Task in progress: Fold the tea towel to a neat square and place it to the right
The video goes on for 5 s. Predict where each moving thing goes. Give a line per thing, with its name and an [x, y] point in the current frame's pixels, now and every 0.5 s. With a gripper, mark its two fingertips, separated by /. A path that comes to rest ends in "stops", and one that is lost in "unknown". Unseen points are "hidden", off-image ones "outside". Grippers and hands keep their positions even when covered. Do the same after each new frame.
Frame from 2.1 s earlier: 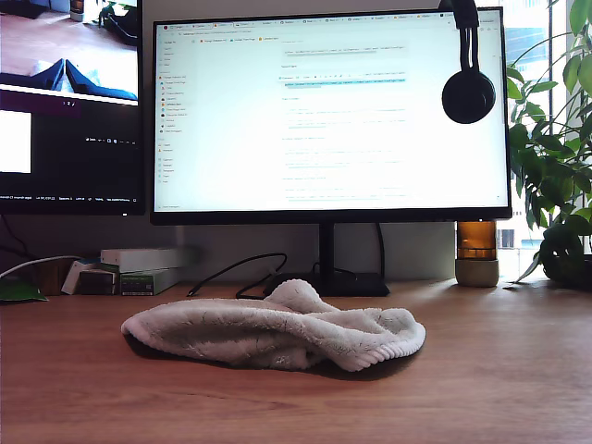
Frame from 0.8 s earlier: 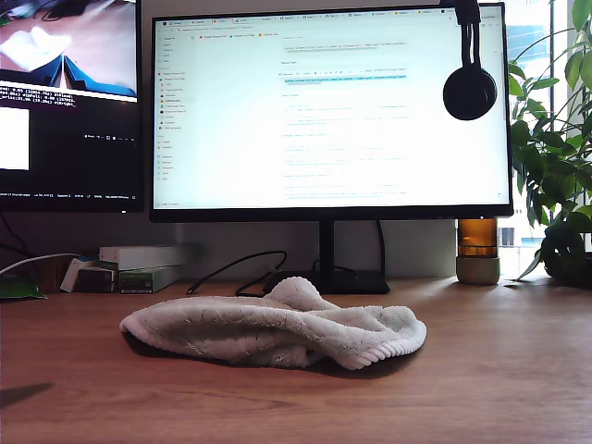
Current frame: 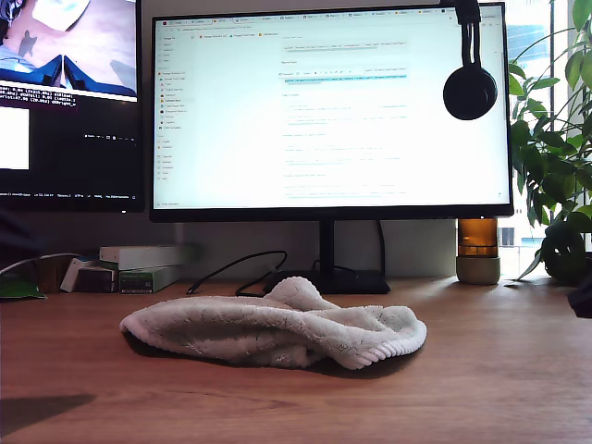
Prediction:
pale fluffy tea towel: [274, 327] [274, 327] [274, 327] [274, 327] [274, 327] [275, 324] [282, 305] [283, 290] [302, 274] stops
left gripper: [43, 243]/[39, 250] [89, 238]/[84, 247] [108, 276]/[101, 288] [130, 296]/[110, 323] [163, 301]/[130, 347] [202, 289]/[174, 327] [252, 226]/[229, 231] [284, 188]/[265, 190] [326, 160]/[302, 162] [317, 161]/[295, 163] [309, 162]/[288, 165]
right gripper: [568, 297]/[577, 315] [539, 283]/[549, 297] [511, 274]/[522, 288] [497, 266]/[507, 280] [492, 265]/[501, 279] [487, 263]/[498, 280] [450, 247]/[468, 268] [389, 230]/[414, 241] [344, 214]/[361, 216] [328, 204]/[347, 204] [313, 193]/[334, 193]

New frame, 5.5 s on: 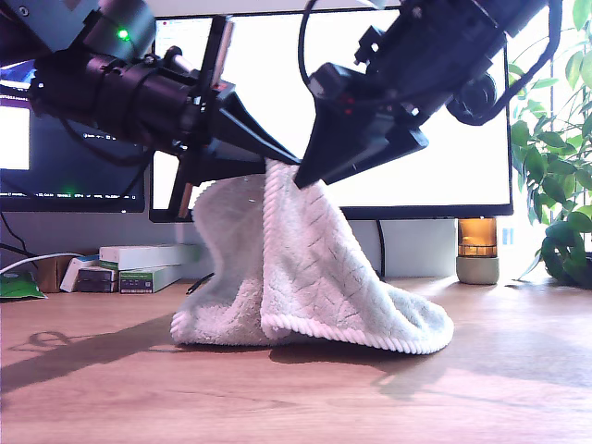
pale fluffy tea towel: [300, 276] [303, 266] [310, 262] [316, 265] [319, 267] [319, 265] [316, 255] [312, 246] [310, 241] stops
left gripper: [301, 163]/[280, 166] [303, 143]/[282, 150] [303, 133]/[281, 151] [282, 123]/[272, 164] [233, 142]/[224, 175] [217, 160]/[206, 190] [249, 179]/[234, 209] [282, 198]/[262, 227] [301, 211]/[278, 240] [298, 216]/[276, 242] [296, 221]/[275, 244]
right gripper: [297, 183]/[320, 182] [294, 181]/[313, 179] [301, 172]/[313, 169] [302, 173]/[314, 170] [309, 175]/[321, 172] [311, 170]/[323, 166] [305, 153]/[317, 150] [299, 137]/[312, 133] [296, 127]/[309, 123] [299, 126]/[312, 123] [302, 126]/[314, 123]

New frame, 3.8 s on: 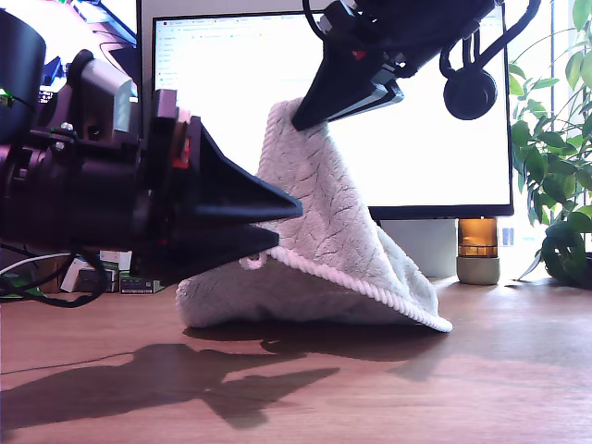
pale fluffy tea towel: [310, 241] [311, 241] [311, 241] [312, 241] [312, 249] [303, 261] [293, 229] [285, 205] [285, 206] [283, 203] [290, 212]
left gripper: [302, 209]/[278, 239] [299, 214]/[277, 241] [297, 219]/[275, 243] [292, 228]/[277, 241] [294, 217]/[279, 226] [283, 164]/[273, 171] [292, 88]/[284, 98] [301, 29]/[294, 41] [302, 30]/[297, 42] [302, 20]/[298, 33] [289, 27]/[284, 39]
right gripper: [295, 127]/[308, 123] [298, 126]/[311, 123] [300, 126]/[313, 123] [302, 126]/[314, 123] [314, 142]/[326, 139] [330, 170]/[348, 179] [332, 190]/[347, 192] [344, 208]/[356, 205] [357, 204]/[367, 203] [354, 242]/[365, 238] [396, 257]/[406, 253]

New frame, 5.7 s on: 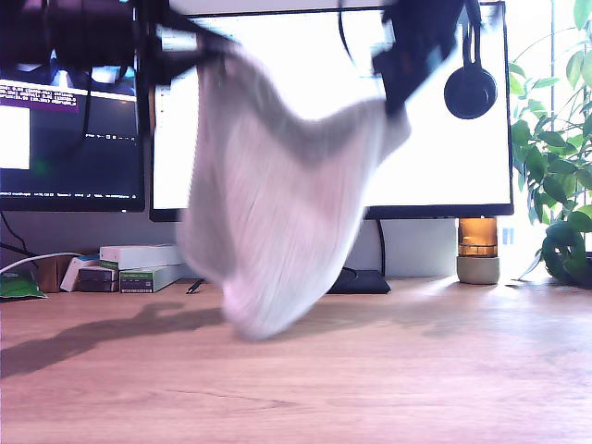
pale fluffy tea towel: [278, 187] [294, 150] [284, 212] [274, 273] [264, 335] [258, 351] [252, 366] [246, 382] stops
left gripper: [236, 42]/[231, 53] [235, 0]/[229, 0] [183, 108]/[168, 111] [130, 215]/[107, 222] [78, 323]/[46, 333] [56, 336]/[31, 353] [33, 349]/[15, 373] [11, 362]/[0, 393] outside outside [80, 276]/[72, 281]
right gripper: [391, 115]/[400, 110] [403, 87]/[412, 82] [408, 167]/[417, 162] [412, 248]/[421, 242] [416, 328]/[426, 322] [441, 362]/[451, 356] [466, 396]/[475, 390] [490, 430]/[500, 424] [425, 389]/[441, 382] [361, 347]/[383, 340] [330, 300]/[346, 295]

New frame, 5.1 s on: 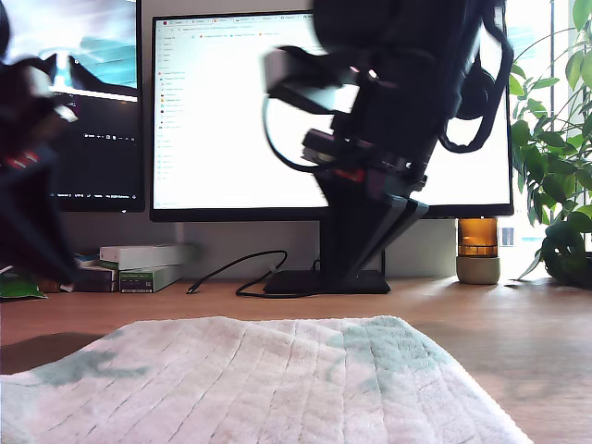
pale fluffy tea towel: [246, 382] [246, 382] [246, 382] [247, 380] [248, 379] [252, 374] stops
left gripper: [80, 276]/[72, 281] [158, 290]/[152, 295] [181, 299]/[176, 304] [176, 311]/[169, 316] [171, 323]/[163, 327] [167, 322]/[159, 327] [168, 317]/[162, 323] [169, 301]/[163, 307] [168, 234]/[162, 240] [154, 151]/[148, 157] [121, 90]/[114, 96]
right gripper: [326, 290]/[339, 286] [339, 249]/[347, 253] [334, 320]/[341, 325] [342, 323]/[350, 326] [350, 325]/[358, 328] [356, 323]/[364, 324] [357, 320]/[365, 322] [353, 304]/[360, 306] [347, 241]/[354, 244] [352, 170]/[359, 173] [386, 124]/[393, 128]

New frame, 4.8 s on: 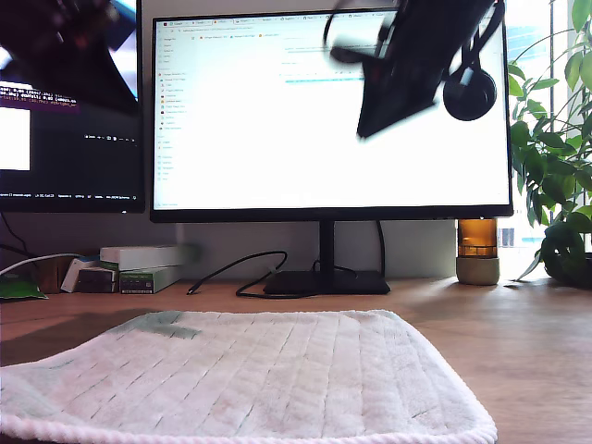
pale fluffy tea towel: [254, 372] [254, 372] [254, 372] [254, 372] [254, 372] [254, 372] [254, 372] [254, 372] [254, 372] [257, 371] [266, 370]
left gripper: [140, 107]/[134, 113] [92, 64]/[85, 71] [66, 94]/[58, 102] [45, 142]/[37, 152] [28, 180]/[20, 191] outside outside outside outside outside [70, 305]/[65, 342]
right gripper: [359, 134]/[365, 137] [426, 109]/[433, 114] [459, 133]/[466, 140] [484, 170]/[491, 178] [497, 203]/[506, 215] [469, 217]/[486, 246] [456, 228]/[474, 267] [451, 228]/[470, 267] [438, 228]/[458, 268] [418, 240]/[440, 284] [387, 288]/[405, 347]

